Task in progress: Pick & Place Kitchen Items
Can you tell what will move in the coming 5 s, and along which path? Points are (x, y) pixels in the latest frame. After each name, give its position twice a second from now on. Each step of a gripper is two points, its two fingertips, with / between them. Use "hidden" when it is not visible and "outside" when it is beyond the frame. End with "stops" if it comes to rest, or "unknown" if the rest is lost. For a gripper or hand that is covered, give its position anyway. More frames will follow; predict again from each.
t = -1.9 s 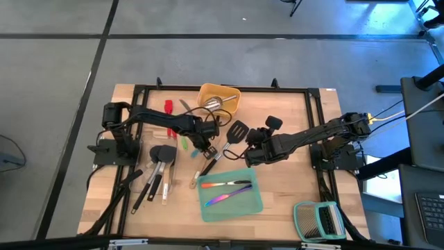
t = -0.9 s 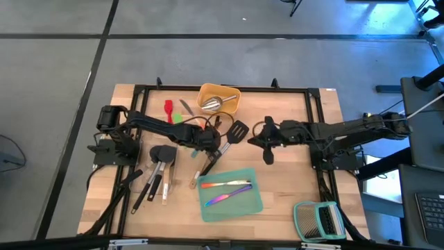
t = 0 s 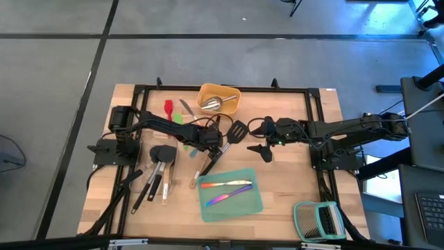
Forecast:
wooden spatula: (203, 163) (203, 160) (201, 158) (190, 158) (177, 159) (164, 159) (163, 165) (162, 170) (162, 174) (166, 175) (169, 176)
robot's left gripper: (206, 143)/(215, 151) (206, 145)/(213, 151) (210, 149)/(213, 152) (211, 148)/(211, 148) (210, 141)/(211, 141) (178, 142)/(179, 142) (165, 167)/(166, 167) (169, 166)/(170, 166) (164, 163)/(165, 164) (168, 162)/(169, 162) (170, 168)/(171, 169)

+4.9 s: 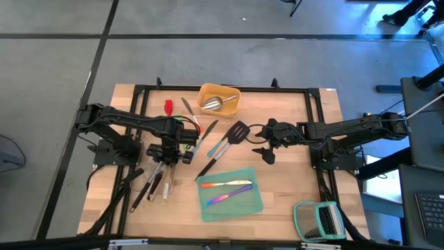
long black and steel spoon: (152, 177) (151, 177) (151, 176) (151, 176) (151, 176) (147, 175) (145, 174) (144, 174) stops
black and steel turner: (160, 172) (159, 172) (159, 172) (159, 172) (159, 172) (156, 172) (153, 171) stops
wooden utensil with white label: (167, 176) (167, 177) (166, 178) (166, 178) (166, 178) (164, 178) (161, 178) (160, 178) stops
robot's left gripper: (171, 167)/(171, 168) (172, 168)/(174, 168) (165, 165)/(173, 168) (166, 163)/(171, 165) (167, 165)/(172, 167) (167, 167)/(171, 168) (166, 165)/(167, 166) (167, 153)/(170, 155) (165, 181)/(166, 182) (166, 189)/(167, 190) (155, 185)/(156, 185)

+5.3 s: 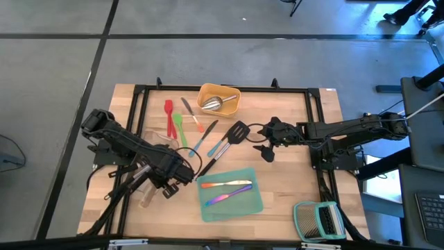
robot's left gripper: (154, 184)/(155, 184) (158, 173)/(159, 174) (199, 135)/(200, 136) (221, 141)/(221, 141) (217, 111)/(217, 111) (193, 97)/(193, 97) (166, 100)/(167, 100) (179, 111)/(180, 111) (166, 108)/(175, 110) stops
robot's right gripper: (253, 147)/(258, 133) (254, 147)/(258, 133) (252, 147)/(256, 132) (247, 151)/(248, 135) (245, 152)/(246, 136) (249, 162)/(247, 147) (256, 178)/(248, 163) (257, 179)/(248, 164) (259, 183)/(249, 168) stops

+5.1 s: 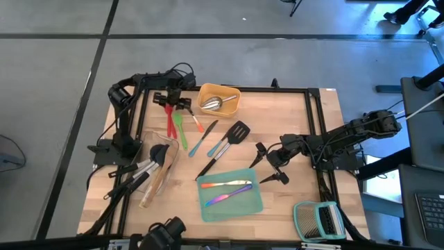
red silicone spoon: (171, 117) (171, 117) (170, 117) (169, 116) (169, 113) (167, 114) (161, 129) (152, 152) (141, 158) (134, 161) (135, 162)
robot's left gripper: (166, 108)/(176, 110) (164, 108)/(174, 110) (162, 107)/(171, 108) (167, 108)/(168, 108) (169, 106)/(170, 106) (180, 92)/(181, 92) (168, 115)/(169, 115) (162, 137)/(163, 137) (147, 152)/(148, 152) stops

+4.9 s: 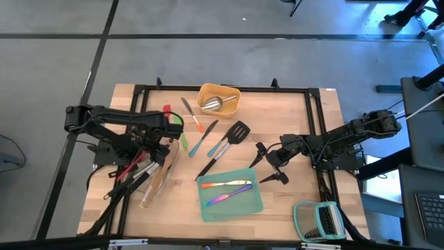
robot's left gripper: (146, 152)/(147, 153) (146, 151)/(148, 152) (149, 148)/(153, 151) (166, 135)/(171, 138) (173, 116)/(180, 118) (175, 110)/(181, 111) (174, 115)/(180, 117) (167, 111)/(168, 111) (169, 113)/(171, 113) (163, 118)/(173, 120) (172, 129)/(179, 130)

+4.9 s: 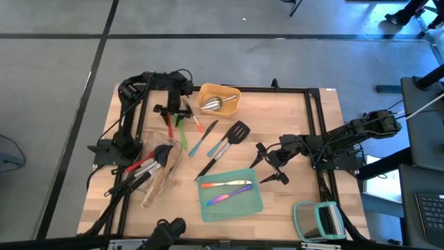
red silicone spatula: (169, 120) (175, 123) (175, 122) (175, 122) (175, 122) (175, 122) (176, 122) (178, 118) (191, 117) (214, 134) (211, 153)
robot's left gripper: (170, 126)/(178, 128) (175, 130)/(176, 130) (177, 121)/(178, 121) (176, 113)/(178, 113) (169, 109)/(182, 110) (168, 117)/(180, 116) (173, 116)/(176, 115) (180, 107)/(180, 107) (198, 98)/(199, 98) (219, 134)/(219, 135) (215, 151)/(215, 153)
robot's right gripper: (259, 183)/(250, 168) (259, 183)/(250, 168) (259, 183)/(250, 168) (259, 183)/(250, 168) (259, 183)/(250, 168) (259, 183)/(250, 168) (259, 183)/(250, 168) (259, 183)/(250, 168) (259, 177)/(248, 163) (238, 170)/(231, 151) (227, 170)/(222, 152)

